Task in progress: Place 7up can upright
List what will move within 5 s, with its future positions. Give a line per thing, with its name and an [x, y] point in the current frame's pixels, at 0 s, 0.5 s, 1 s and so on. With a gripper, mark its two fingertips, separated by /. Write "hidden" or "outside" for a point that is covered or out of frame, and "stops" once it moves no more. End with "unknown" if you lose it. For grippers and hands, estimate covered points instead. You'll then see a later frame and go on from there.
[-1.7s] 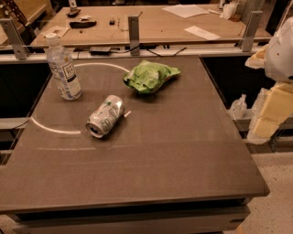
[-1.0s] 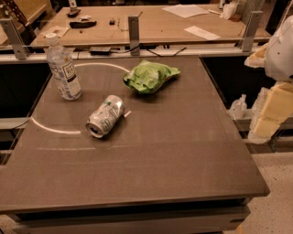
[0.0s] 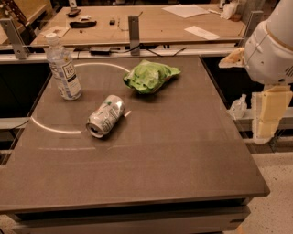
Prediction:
robot gripper with yellow fingers: [220, 65]/[260, 142] [201, 73]/[259, 140] [190, 75]/[256, 137] [183, 74]/[252, 134] [176, 74]/[248, 131] [151, 72]/[226, 118] [125, 73]/[199, 107] [110, 67]/[174, 103] [99, 66]/[158, 103] [88, 69]/[146, 106] [73, 84]/[131, 116]

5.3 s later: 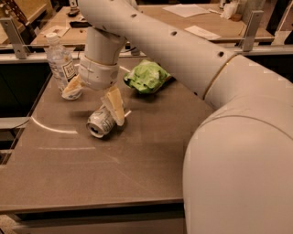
silver 7up can: [106, 117] [106, 117] [106, 117] [106, 117] [106, 117] [106, 117] [106, 117] [105, 117] [103, 118] [100, 118] [106, 109]
robot gripper with yellow fingers: [63, 96]/[120, 124] [72, 96]/[128, 124] [81, 94]/[136, 122] [77, 96]/[134, 121] [78, 100]/[132, 122] [82, 106]/[132, 126] [86, 111]/[131, 129] [92, 115]/[123, 131] [92, 115]/[117, 130] [89, 115]/[113, 129] [94, 105]/[119, 122]

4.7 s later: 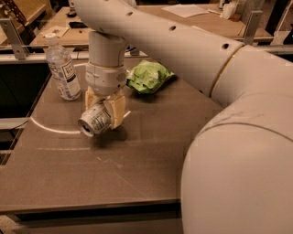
silver 7up can: [99, 117] [109, 105] [120, 107] [129, 119] [135, 123] [142, 119] [152, 113] [155, 109] [157, 108] [159, 110] [161, 111]
robot gripper with yellow fingers: [89, 114]/[113, 128] [97, 100]/[122, 119] [106, 99]/[131, 125] [115, 106]/[135, 138] [123, 107]/[132, 141] [133, 102]/[133, 137] [147, 95]/[138, 128] [150, 92]/[141, 126] [152, 91]/[143, 126] [155, 95]/[146, 128] [158, 98]/[148, 130]

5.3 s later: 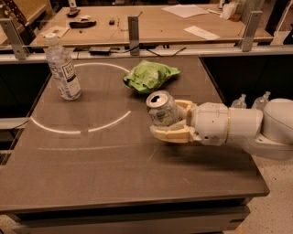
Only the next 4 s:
silver 7up can: [165, 113] [166, 118] [167, 123] [167, 124] [168, 127] [168, 129] stops
robot gripper with yellow fingers: [162, 101]/[152, 130] [163, 106]/[152, 133] [165, 112]/[152, 137] [165, 112]/[152, 137] [166, 113]/[152, 139] [172, 113]/[152, 153] [185, 112]/[159, 176] [194, 110]/[174, 175] [204, 106]/[190, 170]

